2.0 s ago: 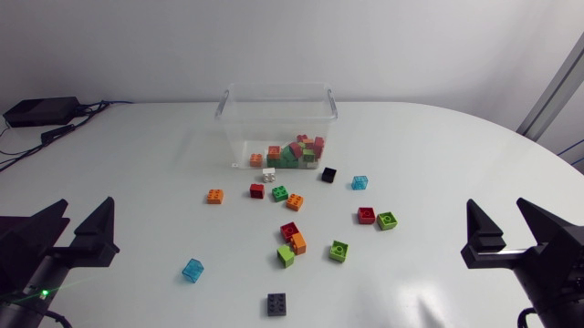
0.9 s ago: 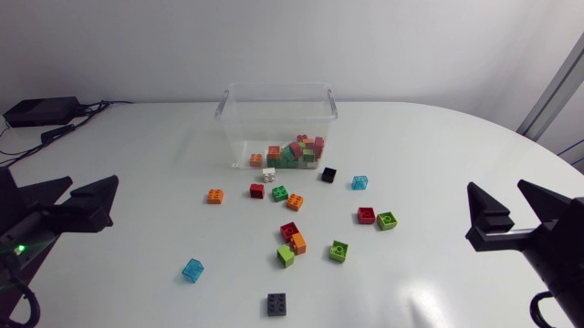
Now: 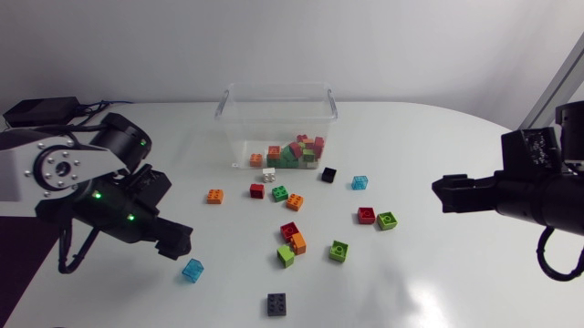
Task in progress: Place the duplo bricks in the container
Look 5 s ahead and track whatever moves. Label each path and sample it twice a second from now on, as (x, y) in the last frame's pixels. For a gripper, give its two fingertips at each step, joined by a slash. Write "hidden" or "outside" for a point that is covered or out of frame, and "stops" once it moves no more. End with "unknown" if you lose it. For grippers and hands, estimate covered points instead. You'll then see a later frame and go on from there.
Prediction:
translucent blue brick: (193, 270) (193, 270) (193, 270) (189, 249) (193, 190) (201, 134) (222, 105) (245, 81) (255, 103) (264, 125) (272, 143)
lime green brick: (387, 220) (387, 220) (387, 220) (387, 220) (387, 220) (388, 220) (384, 201) (380, 177) (356, 146) (333, 114) (309, 87)
robot's left gripper: (157, 243)/(190, 257) (174, 265)/(198, 278) (185, 272)/(197, 279) (184, 256)/(191, 261) (188, 194)/(196, 197) (198, 137)/(207, 140) (219, 100)/(227, 101) (242, 83)/(250, 84) (247, 88)/(259, 89) (218, 100)/(247, 107) (186, 144)/(215, 154)
robot's right gripper: (426, 193)/(471, 191) (416, 207)/(458, 198) (414, 210)/(455, 198) (392, 231)/(426, 219) (378, 231)/(407, 221) (377, 229)/(400, 221) (383, 222)/(394, 219) (371, 183)/(382, 178) (347, 143)/(359, 137) (321, 109)/(333, 104) (300, 91)/(312, 86)

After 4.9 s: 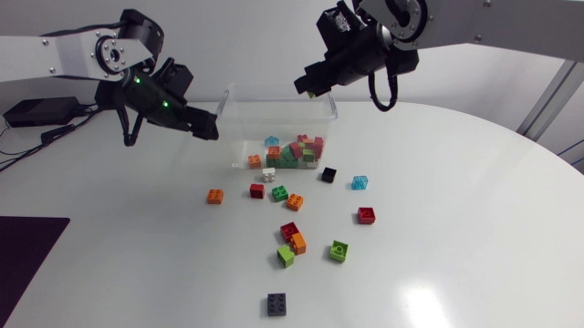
lime green brick: (314, 89) (295, 81) hidden (276, 145) stops
orange brick: (214, 196) (214, 196) (214, 196) (214, 196) (215, 196) (209, 177) (206, 139) (213, 110) (228, 98) hidden (246, 148)
translucent blue brick: (360, 182) (360, 182) (360, 182) (360, 182) (360, 182) (360, 182) (360, 182) (360, 182) (360, 182) (363, 176) (361, 151)
robot's left gripper: (190, 133)/(220, 142) (181, 179)/(209, 189) (193, 194)/(221, 203) (199, 196)/(228, 200) (209, 198)/(228, 201) (208, 186)/(219, 187) (201, 147)/(213, 149) (209, 100)/(221, 101) (226, 85)/(238, 87) (238, 87)/(250, 89) (240, 79)/(262, 82)
robot's right gripper: (305, 94)/(317, 89) (284, 85)/(295, 80) (282, 88)/(298, 81) (288, 86)/(319, 71) (323, 120)/(356, 104) (342, 157)/(373, 145) (349, 171)/(378, 162) (349, 185)/(375, 178) (351, 190)/(371, 185) (355, 188)/(368, 185) (356, 156)/(370, 153)

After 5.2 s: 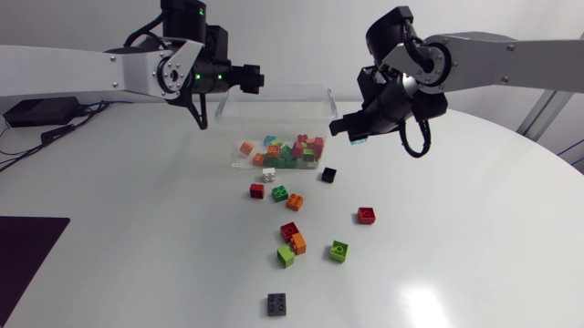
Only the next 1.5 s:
translucent blue brick: (358, 137) (339, 94) hidden hidden
robot's left gripper: (231, 80)/(261, 83) (215, 123)/(247, 135) (224, 165)/(248, 183) (230, 185)/(247, 205)
robot's right gripper: (350, 143)/(364, 140) (328, 101)/(343, 98) (310, 96)/(324, 92) (294, 88)/(307, 85)

